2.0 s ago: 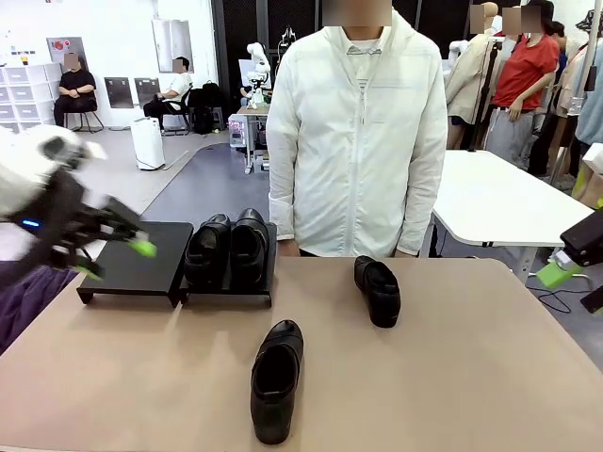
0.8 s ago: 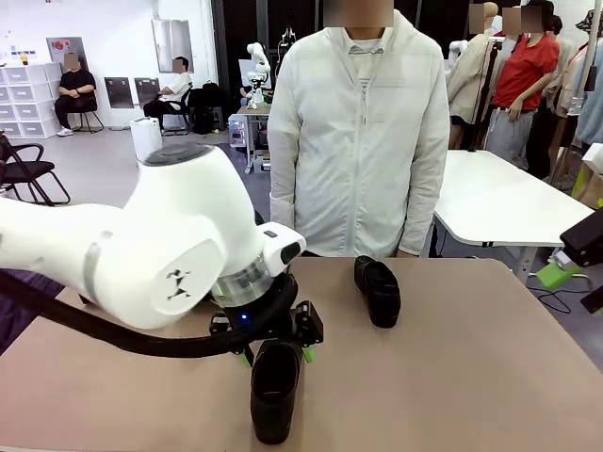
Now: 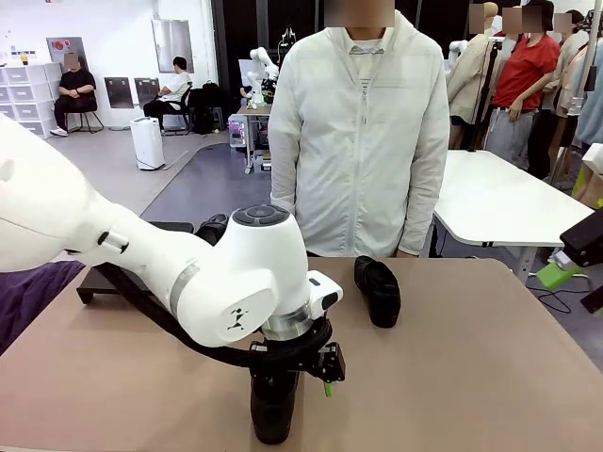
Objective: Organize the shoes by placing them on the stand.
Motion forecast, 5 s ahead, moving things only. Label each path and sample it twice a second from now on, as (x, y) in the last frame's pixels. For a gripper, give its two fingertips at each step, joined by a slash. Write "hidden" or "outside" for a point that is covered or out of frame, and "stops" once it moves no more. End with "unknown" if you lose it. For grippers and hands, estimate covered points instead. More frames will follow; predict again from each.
black leather shoe: (277, 380) (277, 380) (280, 380) (244, 360) (153, 307) (71, 269) (28, 287) (35, 280) (105, 220) (109, 230) (113, 240)
robot's left gripper: (330, 391)/(281, 388) (327, 392)/(293, 390) (308, 388)/(300, 388) (300, 373)/(298, 373) (230, 294)/(227, 294) (55, 275)/(52, 275) (48, 285)/(46, 285) (54, 273)/(52, 273) (107, 225)/(105, 224) (124, 250)/(122, 250) (118, 242)/(116, 242)

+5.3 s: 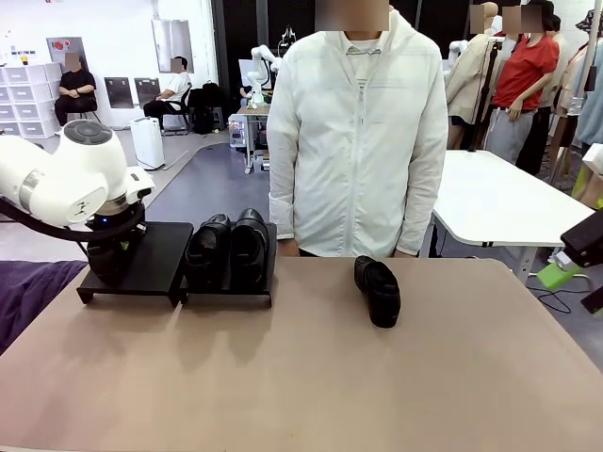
robot's left gripper: (125, 246)/(123, 246) (132, 238)/(115, 235) (141, 227)/(106, 217) (46, 248)/(22, 245) (28, 288)/outside (28, 273)/outside stops
robot's right gripper: (585, 309)/(543, 283) (585, 309)/(543, 283) (585, 309)/(543, 283) (585, 310)/(543, 283) (585, 310)/(543, 283) (585, 310)/(543, 283) (585, 310)/(543, 283) (557, 301)/(513, 279) (401, 272)/(362, 273) (391, 274)/(353, 277) (385, 272)/(348, 273)

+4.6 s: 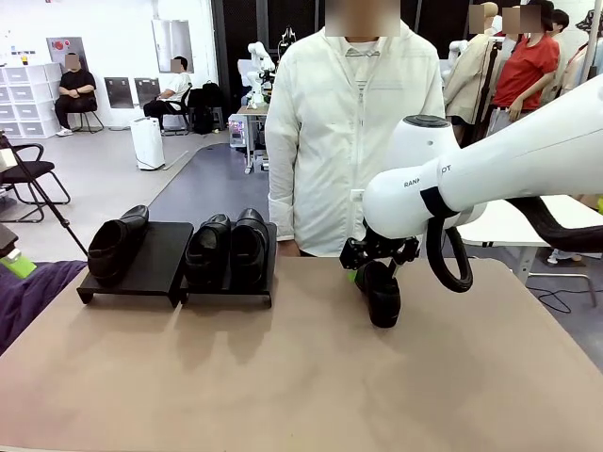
black leather shoe: (379, 291) (379, 291) (379, 291) (379, 291) (379, 291) (380, 291) (421, 308) (453, 324) (451, 327) (378, 367) (317, 359)
robot's right gripper: (391, 274)/(352, 277) (383, 272)/(346, 272) (382, 280)/(347, 277) (378, 285)/(352, 284) (369, 287)/(362, 287) (373, 284)/(372, 284) (414, 270)/(412, 269) (445, 315)/(443, 315) (443, 320)/(441, 320) (358, 362)/(357, 362) (304, 355)/(302, 355)

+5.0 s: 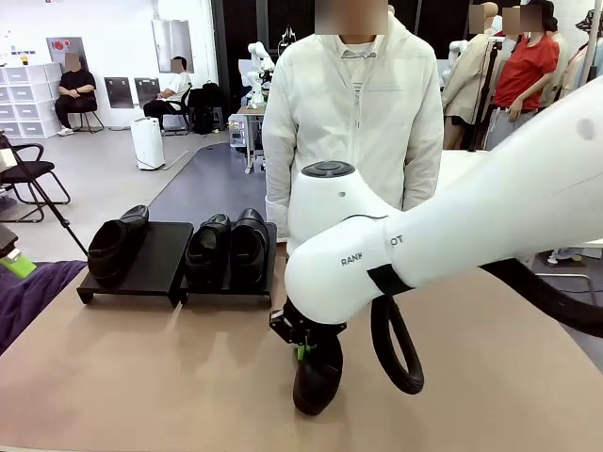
robot's left gripper: (27, 274)/outside (27, 274)/outside (27, 274)/outside (27, 274)/outside (27, 274)/outside (27, 274)/outside (27, 274)/outside (187, 308)/(142, 311) (316, 332)/(264, 337) (319, 337)/(267, 340) (312, 333)/(267, 339)
robot's right gripper: (304, 355)/(302, 355) (301, 358)/(290, 358) (324, 340)/(287, 339) (457, 323)/(395, 324) (554, 324)/(510, 309) (547, 335)/(498, 329) (550, 333)/(501, 326) stops

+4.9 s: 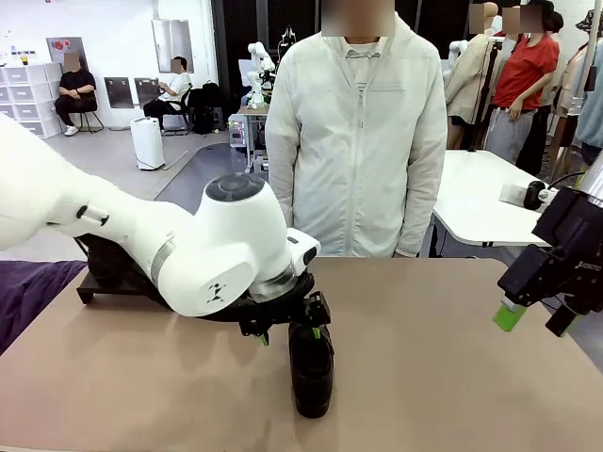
black leather shoe: (311, 361) (311, 361) (311, 361) (309, 354) (308, 347) (306, 340) (221, 322) (137, 304) (99, 282) (132, 256) (153, 242)
robot's left gripper: (316, 333)/(270, 339) (309, 346)/(265, 351) (310, 353)/(271, 357) (302, 355)/(284, 357) (300, 350)/(298, 351) (285, 328)/(282, 327) (130, 292)/(127, 292) (62, 283)/(59, 284) (73, 285)/(70, 286) (117, 245)/(114, 246) (146, 238)/(143, 238)

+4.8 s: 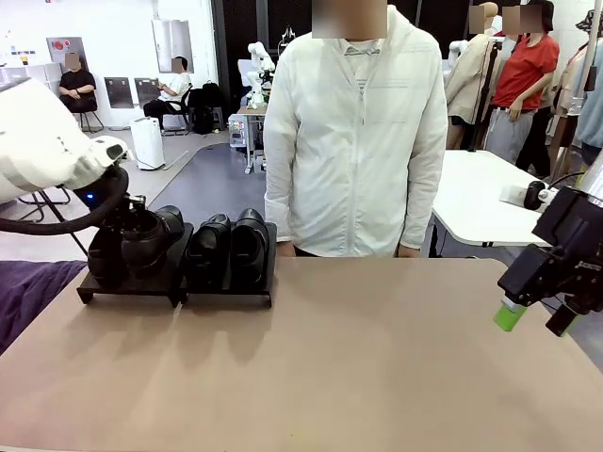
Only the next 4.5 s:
black leather shoe: (152, 240) (155, 244) (157, 247) (158, 245) (166, 246) stops
robot's left gripper: (141, 237)/(138, 238) (148, 244)/(146, 245) (147, 246)/(144, 247) (158, 236)/(138, 239) (167, 224)/(133, 229) (160, 210)/(125, 214) (81, 239)/(55, 248) (50, 318)/(27, 326) (49, 307)/(26, 317) (49, 307)/(26, 317)

